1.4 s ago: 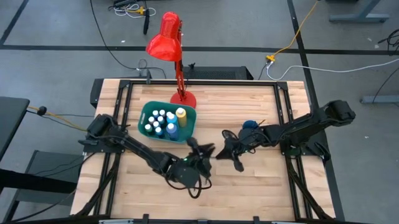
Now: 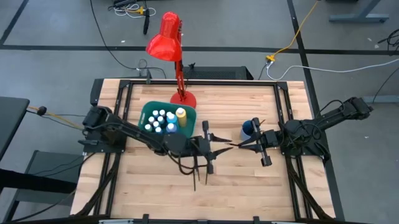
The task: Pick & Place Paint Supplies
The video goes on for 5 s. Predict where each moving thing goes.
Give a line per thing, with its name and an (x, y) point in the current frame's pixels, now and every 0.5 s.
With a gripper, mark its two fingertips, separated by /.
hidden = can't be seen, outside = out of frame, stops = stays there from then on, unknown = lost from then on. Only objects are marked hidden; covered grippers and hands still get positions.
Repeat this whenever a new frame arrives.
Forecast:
small red paintbrush: (239, 146) (239, 146) (238, 145) (235, 145) (231, 148) (232, 145) (231, 145) (233, 137) (236, 127) (247, 120) (250, 126)
robot's left gripper: (232, 142)/(232, 148) (232, 142)/(233, 147) (232, 143)/(232, 145) (231, 143)/(231, 144) (227, 147)/(227, 148) (227, 144)/(228, 145) (228, 144)/(229, 146) (227, 145)/(227, 148) (222, 141)/(224, 147) (221, 147)/(223, 153) (221, 147)/(223, 153)
robot's right gripper: (239, 147)/(238, 146) (238, 147)/(238, 146) (238, 149)/(237, 145) (229, 151)/(228, 145) (233, 156)/(230, 146) (226, 152)/(224, 144) (223, 148)/(223, 144) (223, 147)/(223, 146) (231, 125)/(232, 124) (245, 115)/(246, 114) (242, 119)/(245, 115)

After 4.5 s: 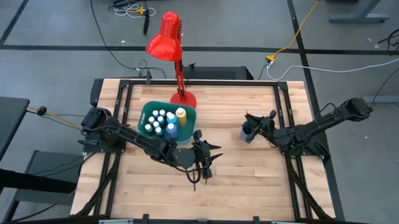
small red paintbrush: (247, 120) (250, 126) (251, 129) (251, 129) (251, 129) (251, 129) (251, 129) (251, 129) hidden hidden hidden
brown paintbrush with white tip: (194, 177) (194, 177) (194, 177) (194, 177) (194, 177) (194, 177) (194, 177) (194, 177) (194, 177) (188, 178) (165, 166)
robot's left gripper: (221, 147)/(223, 153) (221, 147)/(223, 153) (218, 153)/(220, 158) (217, 154)/(220, 158) (210, 159)/(213, 162) (213, 167)/(215, 169) (195, 172)/(196, 173) (189, 172)/(190, 172) stops
robot's right gripper: (245, 115)/(246, 114) (242, 119)/(245, 115) (238, 129)/(241, 121) (242, 156)/(239, 147) (240, 156)/(238, 147) (240, 156)/(238, 148) (225, 166)/(222, 158) (212, 175)/(208, 169) (209, 168)/(205, 162) (207, 169)/(207, 168) (201, 175)/(199, 171)

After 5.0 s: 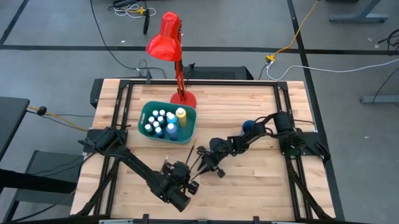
thin dark paintbrush: (201, 172) (201, 172) (205, 168) (217, 158) (229, 146) hidden hidden hidden hidden hidden (247, 128)
brown paintbrush with white tip: (165, 166) (150, 162) (144, 160) (139, 158) stops
robot's left gripper: (191, 171)/(191, 172) (191, 171)/(192, 171) (189, 173)/(190, 173) (190, 173)/(190, 173) (190, 173)/(191, 173) (191, 173)/(192, 173) (194, 174)/(194, 174) (194, 174)/(195, 175) (194, 174)/(195, 175) (193, 171)/(194, 171) (182, 165)/(183, 165)
robot's right gripper: (201, 175)/(199, 171) (201, 176)/(199, 173) (200, 173)/(200, 173) (212, 162)/(212, 161) (237, 135)/(237, 135) (252, 125)/(251, 125) (253, 136)/(253, 136) (250, 133)/(249, 132) (250, 131)/(247, 128) (242, 135)/(241, 131) (226, 168)/(223, 164)

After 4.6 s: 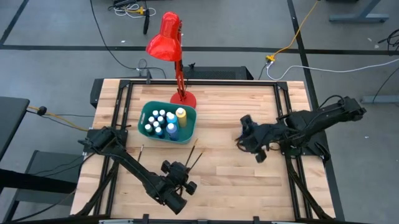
robot's left gripper: (191, 169)/(191, 170) (180, 165)/(181, 165) (179, 164)/(179, 165) (179, 165)/(180, 165) (180, 165)/(180, 165) (180, 165)/(180, 165) (180, 165)/(180, 165) (181, 166)/(181, 166) stops
robot's right gripper: (237, 142)/(236, 139) (221, 169)/(218, 165) (203, 169)/(200, 165) (199, 162)/(196, 158) (199, 161)/(197, 157) (200, 161)/(200, 161) (203, 163)/(203, 163) (204, 167)/(204, 167) (199, 175)/(194, 170) (196, 173)/(192, 168) (197, 172)/(192, 167)

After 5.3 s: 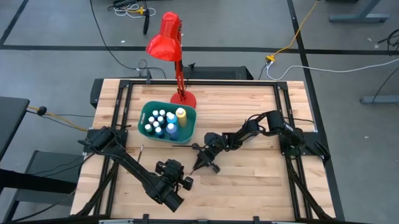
slim black paintbrush with tan tip: (200, 164) (209, 156) (218, 149) (231, 129) hidden hidden hidden hidden hidden hidden (247, 127)
robot's left gripper: (184, 167)/(184, 167) (184, 167)/(184, 167) (185, 168)/(185, 168) (185, 168)/(186, 168) (187, 164)/(188, 165) (190, 153)/(191, 154) (190, 149)/(190, 150) (188, 142)/(189, 142) (172, 135)/(172, 135) (149, 136)/(150, 136) (148, 140)/(148, 140)
robot's right gripper: (196, 171)/(195, 169) (196, 169)/(196, 169) (212, 153)/(212, 153) (230, 127)/(230, 127) (254, 124)/(254, 124) (252, 134)/(252, 133) (247, 129)/(247, 128) (250, 128)/(248, 123) (244, 128)/(242, 122) (216, 140)/(215, 133) (201, 147)/(201, 141)

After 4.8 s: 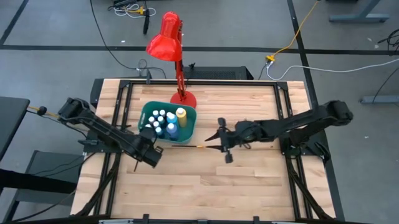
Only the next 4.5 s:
long black paintbrush with orange bristles: (188, 146) (188, 146) (188, 146) (188, 145) (195, 145) (210, 144) (231, 134) (243, 125) (248, 122) (254, 118)
robot's left gripper: (147, 143)/(148, 143) (149, 139)/(150, 139) (152, 139)/(152, 140) (152, 140)/(152, 140) (152, 140)/(152, 140) (153, 140)/(154, 140) (155, 140)/(156, 140) (158, 140)/(158, 141) stops
robot's right gripper: (207, 146)/(206, 140) (198, 149)/(198, 144) (198, 148)/(199, 144) (199, 148)/(199, 146) (202, 149)/(202, 149) (217, 145)/(217, 145) (242, 126)/(242, 126) (261, 120)/(261, 120) (261, 116)/(261, 115) (263, 113)/(262, 113)

